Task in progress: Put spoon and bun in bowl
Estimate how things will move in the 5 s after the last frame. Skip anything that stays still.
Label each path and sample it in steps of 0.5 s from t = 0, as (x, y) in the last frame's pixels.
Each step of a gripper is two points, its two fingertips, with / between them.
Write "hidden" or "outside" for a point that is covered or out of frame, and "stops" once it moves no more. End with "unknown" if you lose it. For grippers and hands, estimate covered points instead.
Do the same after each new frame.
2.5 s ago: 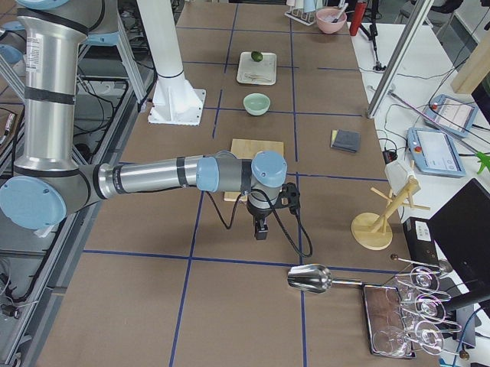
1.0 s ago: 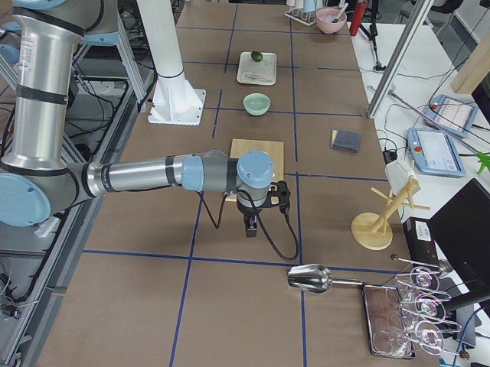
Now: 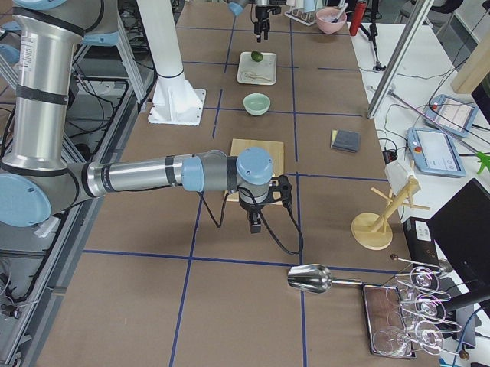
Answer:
white spoon: (256, 76) (256, 76) (256, 76) (256, 76) (256, 76) (256, 77) (256, 78) (256, 79) (257, 84) (260, 95) (264, 101)
robot's left gripper: (265, 38)/(258, 41) (266, 56)/(259, 60) (266, 63)/(260, 69) (264, 70)/(258, 77) (264, 72)/(259, 79) (264, 75)/(260, 79) (262, 77)/(261, 78) (262, 75)/(261, 76) (263, 87)/(263, 88) (265, 94)/(266, 95) (265, 94)/(266, 96)
robot's right gripper: (250, 201)/(253, 227) (250, 200)/(254, 226) (250, 198)/(255, 223) (252, 193)/(256, 218) (253, 193)/(257, 217) (251, 196)/(255, 220) (250, 197)/(254, 222) (250, 197)/(254, 221) (250, 196)/(254, 221) (250, 194)/(253, 219) (249, 192)/(252, 217)

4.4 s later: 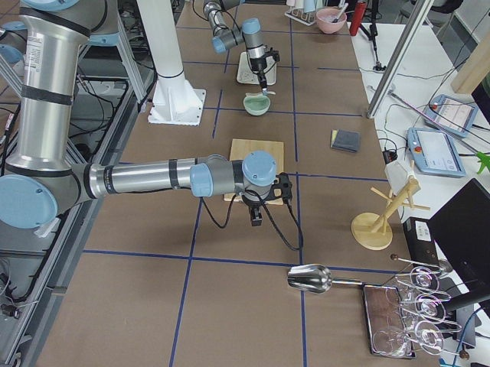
white bun: hidden (262, 158) hidden hidden hidden (262, 158) (262, 158) (263, 158) (263, 158) (263, 158) (268, 141)
robot's left gripper: (265, 94)/(265, 95) (265, 95)/(266, 96) (264, 88)/(265, 92) (267, 65)/(265, 69) (271, 48)/(269, 52) stops
robot's right gripper: (250, 194)/(254, 219) (249, 193)/(253, 218) (249, 188)/(253, 213) (257, 168)/(258, 191) (261, 144)/(261, 163) (264, 142)/(264, 159) (261, 149)/(261, 165) (259, 151)/(259, 166) (259, 151)/(259, 165) (259, 154)/(259, 163) (263, 143)/(264, 150)

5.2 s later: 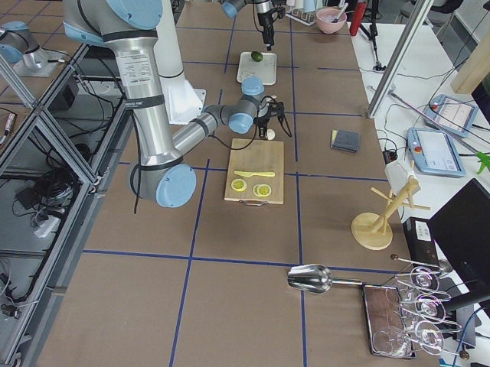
white bun: (269, 135) (259, 109) (257, 103) (256, 101) (255, 105) (254, 107) hidden hidden (254, 107) stops
robot's left gripper: (272, 45)/(269, 50) (271, 44)/(269, 49) (271, 44)/(269, 50) (271, 45)/(269, 50) (271, 45)/(269, 50) (270, 43)/(267, 49) (276, 25)/(271, 31) (280, 4)/(274, 10) outside/(270, 4) outside/(266, 1) outside
robot's right gripper: (265, 133)/(265, 140) (256, 106)/(255, 113) (253, 99)/(251, 106) (254, 97)/(252, 105) (254, 93)/(251, 107) (256, 100)/(252, 115) (255, 125)/(253, 140) (257, 153)/(258, 171) (255, 181)/(260, 202) (248, 205)/(255, 229) (245, 208)/(250, 232)

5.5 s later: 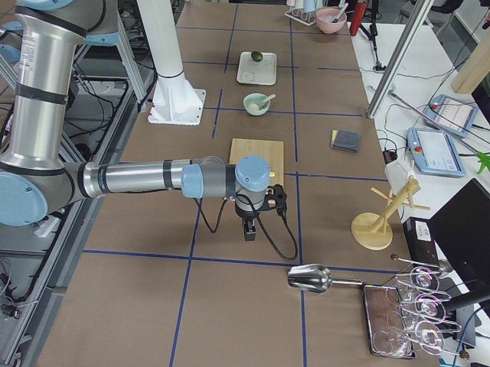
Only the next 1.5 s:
robot's right gripper: (244, 210)/(248, 235) (243, 218)/(246, 244) (251, 219)/(254, 245) (252, 219)/(255, 245)

